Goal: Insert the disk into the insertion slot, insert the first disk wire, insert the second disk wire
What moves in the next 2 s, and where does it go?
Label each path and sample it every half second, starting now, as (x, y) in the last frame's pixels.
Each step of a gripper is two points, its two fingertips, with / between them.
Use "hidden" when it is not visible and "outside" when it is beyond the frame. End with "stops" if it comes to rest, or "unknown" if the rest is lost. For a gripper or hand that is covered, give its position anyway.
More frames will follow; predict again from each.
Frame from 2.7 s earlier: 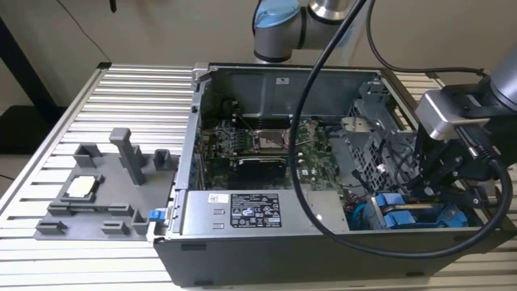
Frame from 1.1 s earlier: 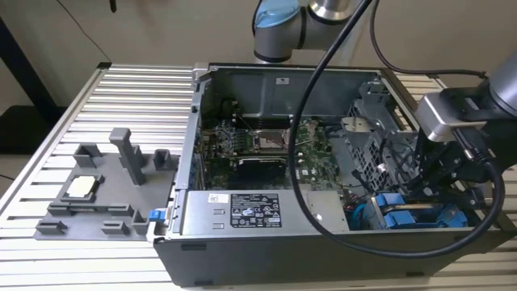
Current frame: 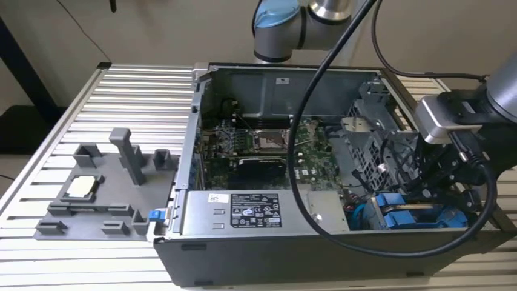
gripper: (413, 190)/(415, 194) (413, 190)/(415, 194) (414, 186)/(418, 195) (420, 178)/(425, 188) (427, 170)/(432, 180)

